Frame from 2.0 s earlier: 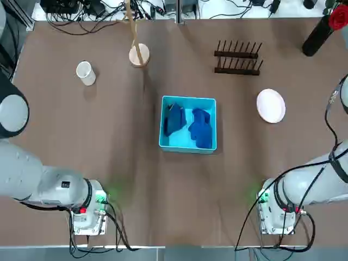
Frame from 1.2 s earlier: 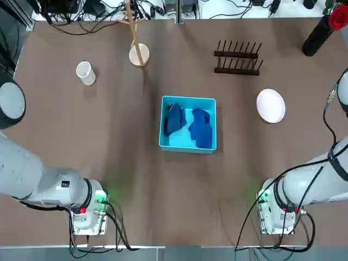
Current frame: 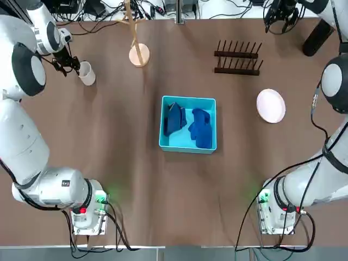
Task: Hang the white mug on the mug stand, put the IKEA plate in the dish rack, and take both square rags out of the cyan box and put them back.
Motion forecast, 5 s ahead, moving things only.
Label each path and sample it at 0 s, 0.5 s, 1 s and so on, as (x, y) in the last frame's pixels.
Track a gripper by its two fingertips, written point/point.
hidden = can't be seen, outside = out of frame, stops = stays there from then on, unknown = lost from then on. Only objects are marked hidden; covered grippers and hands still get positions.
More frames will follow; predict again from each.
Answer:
white mug: (86, 73) (84, 76) (82, 69) (92, 40) (107, 32) (111, 29) (119, 31) (123, 33) stops
white round plate: (271, 106) (271, 106) (271, 106) (271, 106) (271, 106) (271, 106) (271, 106) (272, 105) (273, 101) (283, 92) (292, 69)
left gripper: (66, 76)/(78, 74) (72, 79)/(78, 77) (72, 68)/(77, 68) (83, 38)/(86, 38) (97, 32)/(101, 31) (101, 30)/(105, 29) (109, 32)/(113, 32) (112, 33)/(117, 32) (103, 31)/(116, 28) (96, 37)/(112, 37) (127, 62)/(143, 66)
right gripper: (266, 32)/(283, 32) (269, 49)/(284, 50) (279, 59)/(294, 58) (277, 71)/(291, 69) (280, 85)/(293, 82) (282, 97)/(292, 94) (280, 100)/(287, 98) (281, 99)/(284, 99) (283, 96)/(286, 96) (294, 82)/(297, 83) (305, 56)/(307, 57)

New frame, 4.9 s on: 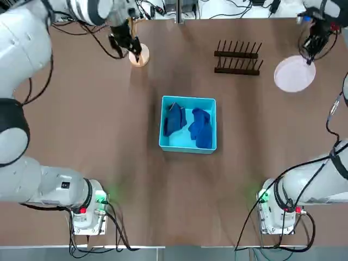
white round plate: (295, 74) (283, 47) (274, 42) (271, 39) (268, 36) (265, 34) (266, 33) (265, 34) (264, 36) (263, 39) (261, 44)
dark blue rag: (175, 119) (175, 119) (175, 119) (174, 120) (174, 121) (174, 120) (174, 116) (162, 101) (143, 79) (121, 82) (111, 102)
left gripper: (122, 57)/(138, 61) (149, 80)/(165, 87) (165, 108)/(182, 112) (167, 113)/(183, 116) (168, 119)/(183, 120) (170, 122)/(183, 122) (174, 112)/(180, 112) (163, 94)/(167, 94) (144, 70)/(148, 70) (122, 71)/(126, 71) (110, 92)/(114, 92)
right gripper: (307, 62)/(309, 64) (296, 30)/(300, 32) (277, 24)/(281, 26) (273, 22)/(276, 24) (268, 20)/(272, 21) (265, 18)/(268, 19) (266, 18)/(269, 19) (265, 18)/(268, 20) (263, 20)/(267, 21) (263, 24)/(266, 25) (261, 29)/(264, 30)

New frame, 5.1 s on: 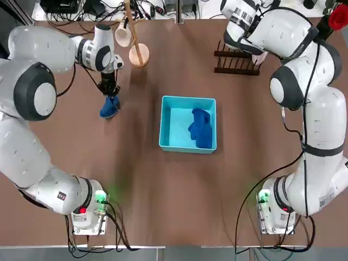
white round plate: (260, 45) (260, 49) (259, 52) stops
dark blue rag: (110, 107) (91, 107) (72, 107) (77, 104) (102, 101) (113, 102) (91, 105) (73, 107) (87, 106) (100, 104) (107, 96)
bright blue rag: (201, 128) (201, 128) (201, 128) (201, 128) (201, 128) (201, 128) (201, 128) (201, 129) (201, 129) (203, 126) (212, 105)
left gripper: (109, 97)/(113, 97) (90, 99)/(94, 98) (71, 100)/(75, 99) (77, 99)/(80, 98) (103, 96)/(107, 95) (115, 96)/(119, 95) (93, 100)/(96, 100) (74, 102)/(78, 101) (88, 101)/(92, 100) (102, 98)/(106, 98) (108, 88)/(111, 88)
right gripper: (260, 30)/(264, 31) (259, 33)/(263, 34) (258, 36)/(263, 37) (247, 34)/(263, 34) (233, 36)/(252, 36) (214, 51)/(232, 53) (205, 84)/(220, 85) (197, 107)/(209, 109) (197, 116)/(204, 117) (201, 112)/(206, 114) (216, 85)/(220, 86)

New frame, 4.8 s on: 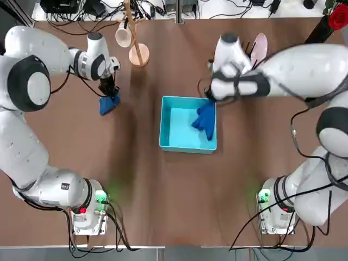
dark blue rag: (109, 103) (102, 85) (118, 87) (149, 103) (167, 115) (174, 123) (175, 127) stops
bright blue rag: (206, 119) (222, 84) (244, 66) (262, 68) (264, 83) (263, 98) (272, 105) (275, 108) (261, 107) (258, 109) (267, 105)
left gripper: (110, 97)/(114, 96) (103, 76)/(107, 75) (120, 77)/(124, 75) (151, 92)/(154, 92) (168, 106)/(172, 105) (171, 109)/(178, 110) (153, 85)/(169, 88) (117, 45)/(135, 48) outside outside outside
right gripper: (208, 99)/(212, 101) (228, 63)/(232, 64) (253, 43)/(256, 44) (271, 46)/(275, 47) (271, 64)/(275, 65) (269, 82)/(273, 82) (279, 89)/(283, 90) (278, 93)/(281, 94) (255, 94)/(259, 94) (261, 92)/(265, 93) (272, 88)/(276, 89)

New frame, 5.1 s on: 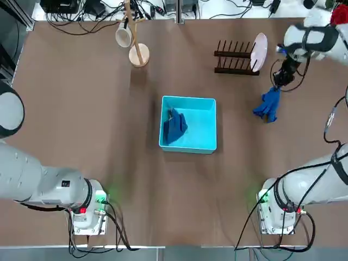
bright blue rag: (269, 104) (254, 95) (232, 98) (210, 116) (205, 125) (202, 131) stops
right gripper: (275, 87)/(278, 88) (260, 75)/(264, 75) (238, 77)/(242, 78) (214, 96)/(217, 97) (207, 108)/(211, 110) (205, 110)/(213, 114) (219, 70)/(234, 76) (259, 29)/(277, 38) (289, 11)/(308, 20) (295, 6)/(315, 14) (296, 5)/(316, 13)

